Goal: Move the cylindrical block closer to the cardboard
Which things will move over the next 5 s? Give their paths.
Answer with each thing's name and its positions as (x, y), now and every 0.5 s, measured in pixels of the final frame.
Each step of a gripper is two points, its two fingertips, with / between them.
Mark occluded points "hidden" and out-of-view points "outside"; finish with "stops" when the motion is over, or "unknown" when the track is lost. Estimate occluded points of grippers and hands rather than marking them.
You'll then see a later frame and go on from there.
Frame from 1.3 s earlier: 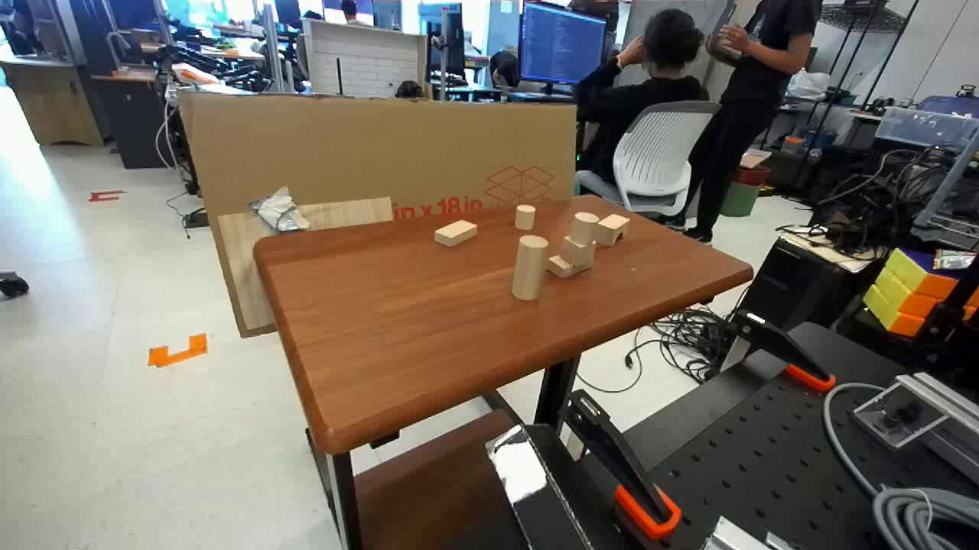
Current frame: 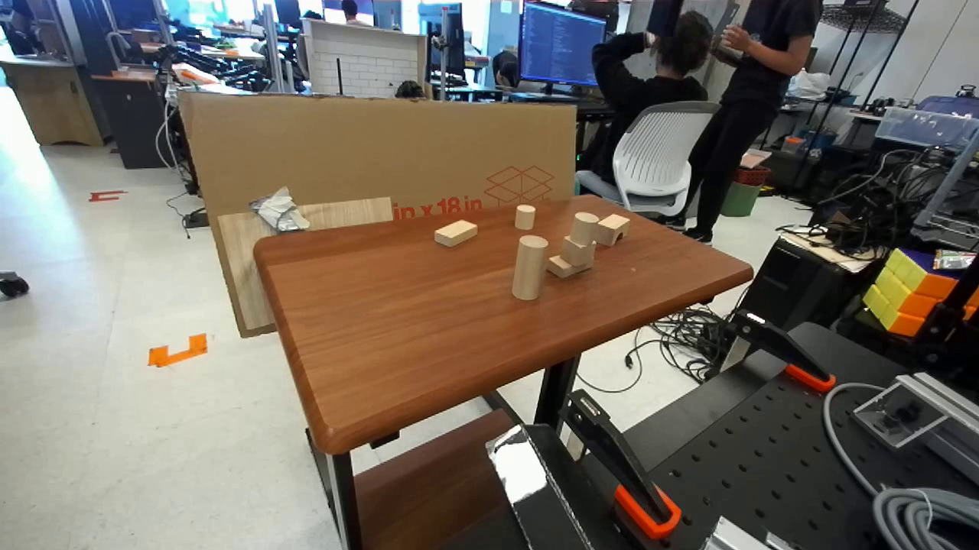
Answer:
tall wooden cylinder block: (529, 267) (529, 267) (529, 267) (529, 267) (529, 267) (528, 272) (528, 272) (524, 271) (486, 247) (429, 212) (397, 232)
gripper: (758, 26)/(670, 30) (628, 88)/(552, 99) (550, 136)/(481, 151) (535, 182)/(470, 202) (538, 230)/(475, 249) (555, 242)/(492, 259) (570, 241)/(509, 257) (552, 253)/(520, 263) (519, 233)/(495, 239) (445, 182)/(418, 187) (410, 215)/(383, 222)

